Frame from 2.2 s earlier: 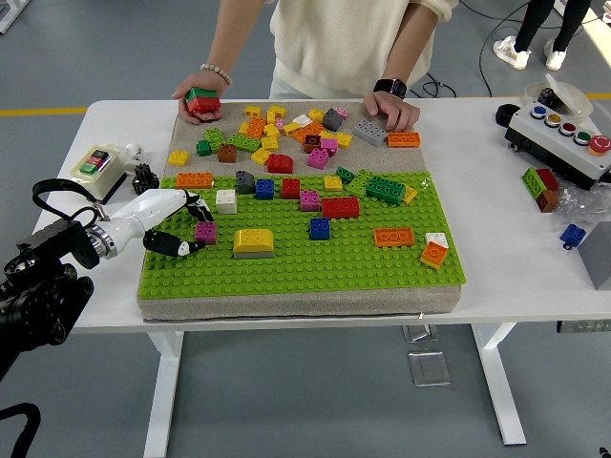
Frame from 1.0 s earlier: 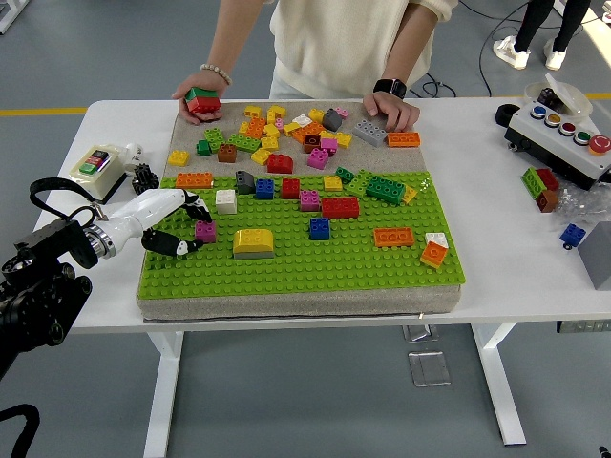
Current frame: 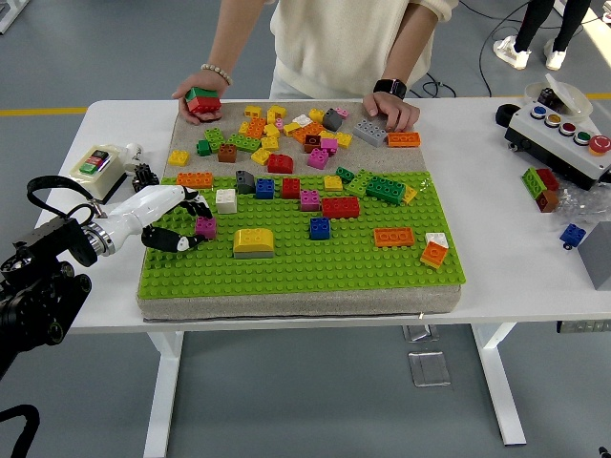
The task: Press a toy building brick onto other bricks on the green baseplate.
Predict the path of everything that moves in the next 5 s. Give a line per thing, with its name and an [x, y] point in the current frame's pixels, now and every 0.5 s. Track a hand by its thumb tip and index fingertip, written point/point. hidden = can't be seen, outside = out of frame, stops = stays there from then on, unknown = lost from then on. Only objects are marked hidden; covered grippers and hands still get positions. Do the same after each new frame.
pink square brick: [205, 228] [204, 221] [201, 213] [200, 207] [207, 207] [221, 217] [232, 221] [243, 223] [250, 226] [253, 229] [254, 231]
left robot hand: [202, 238]/[209, 217] [201, 230]/[208, 209] [199, 222]/[205, 201] [199, 218]/[204, 196] [203, 219]/[210, 196] [217, 228]/[223, 205] [229, 232]/[236, 210] [240, 234]/[247, 211] [247, 237]/[253, 215] [249, 240]/[255, 218] [250, 241]/[257, 219]
human hand on the left: [174, 96]/[197, 122] [174, 97]/[197, 122] [174, 98]/[200, 122] [178, 103]/[204, 125] [189, 107]/[204, 119] [182, 107]/[204, 117] stops

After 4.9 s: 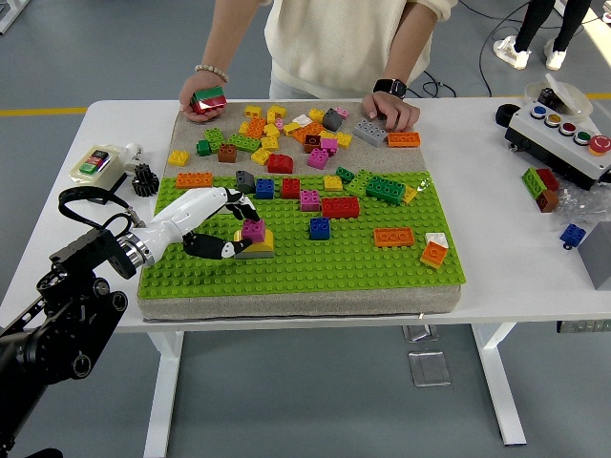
red and green brick stack: [208, 99] [207, 99] [244, 47] [267, 10] [270, 2] [276, 3] [278, 2] [278, 0] hidden hidden hidden
human hand on the left: [184, 109]/[204, 119] [178, 109]/[204, 119] [237, 56]/[244, 70] [271, 17]/[267, 31] [271, 11]/[265, 21] [276, 18]/[267, 26] [278, 16]/[267, 24] [274, 10]/[265, 19] [270, 6]/[264, 16] stops
human hand on the right: [371, 114]/[389, 129] [375, 117]/[389, 129] [314, 54]/[321, 69] [280, 13]/[280, 26] [286, 8]/[281, 17] [290, 8]/[285, 16] [293, 6]/[287, 13] [288, 3]/[284, 10] [282, 1]/[281, 6] stops

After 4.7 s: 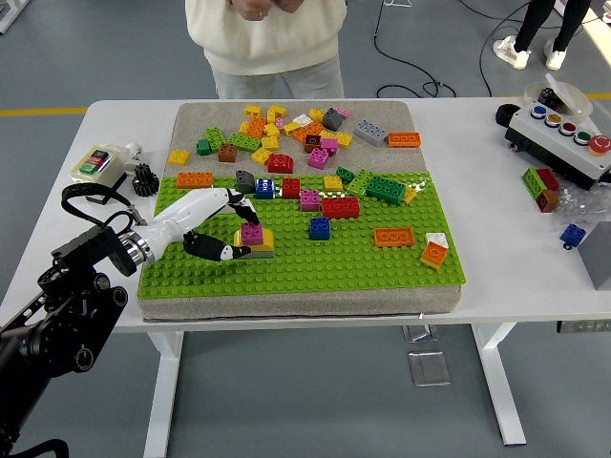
red and green brick stack: hidden hidden hidden hidden hidden hidden hidden hidden hidden [320, 4] [351, 10]
left robot hand: [249, 250]/[258, 222] [250, 253]/[259, 219] [251, 251]/[261, 212] [252, 250]/[261, 206] [251, 248]/[262, 202] stops
human hand on the left: [270, 6]/[264, 17] [269, 3]/[264, 13] [270, 4]/[264, 15] [273, 2]/[269, 10] [275, 0]/[272, 7] [277, 1]/[273, 10] [279, 0]/[275, 7] [284, 2]/[276, 10] [287, 3]/[280, 10] [319, 4]/[314, 15] [351, 8]/[347, 21]
human hand on the right: [281, 1]/[280, 7] [283, 0]/[284, 6] [286, 1]/[287, 8] [284, 0]/[284, 6] [283, 0]/[283, 5] [286, 0]/[287, 6] [288, 1]/[288, 9] [288, 2]/[287, 10] [291, 3]/[289, 11] [329, 6]/[319, 17] [361, 8]/[351, 27]

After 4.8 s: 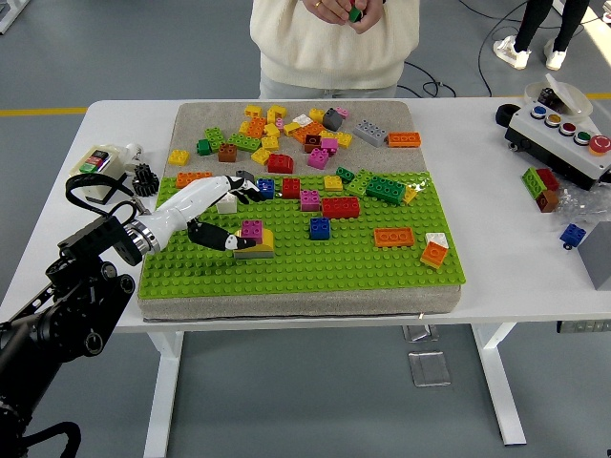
red and green brick stack: [351, 9] [351, 12] [349, 16] [344, 18] [344, 18] [344, 19] [344, 19] [345, 18] [346, 18] [331, 23] [259, 78]
left robot hand: [255, 242]/[265, 198] [252, 243]/[259, 197] [249, 244]/[251, 200] [249, 249]/[247, 217] [257, 255]/[255, 225] [258, 256]/[255, 228] [258, 258]/[256, 230] [255, 256]/[252, 228] [255, 258]/[252, 229] [254, 247]/[252, 217] [234, 205]/[233, 174]
human hand on the left: [350, 7]/[347, 20] [351, 9]/[347, 24] [350, 13]/[346, 28] [343, 17]/[340, 32] [343, 17]/[339, 32] [343, 17]/[340, 32] [343, 17]/[339, 32] [344, 17]/[340, 31] [345, 17]/[341, 31] [334, 19]/[327, 35] [269, 69]/[253, 87]
human hand on the right: [361, 7]/[351, 25] [362, 11]/[351, 30] [361, 15]/[348, 34] [352, 17]/[341, 37] [351, 17]/[340, 37] [351, 18]/[341, 38] [351, 18]/[340, 38] [352, 18]/[341, 37] [353, 18]/[342, 37] [350, 16]/[339, 39] [331, 30]/[324, 49]

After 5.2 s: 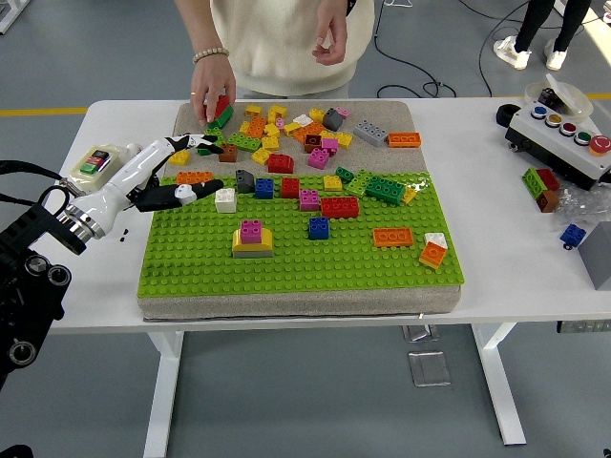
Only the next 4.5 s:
left robot hand: [221, 183]/[221, 151] [194, 148]/[194, 102] [178, 134]/[180, 93] [176, 132]/[179, 95] [180, 122]/[183, 85] [182, 111]/[185, 69] [179, 104]/[183, 63] [181, 105]/[185, 66] [183, 112]/[187, 75] [186, 115]/[190, 79]
human hand on the left: [231, 100]/[210, 119] [118, 52]/[100, 68] outside outside outside outside outside outside outside outside
human hand on the right: [320, 40]/[315, 54] [168, 43]/[172, 56] [2, 33]/[3, 41] outside outside outside outside outside outside outside

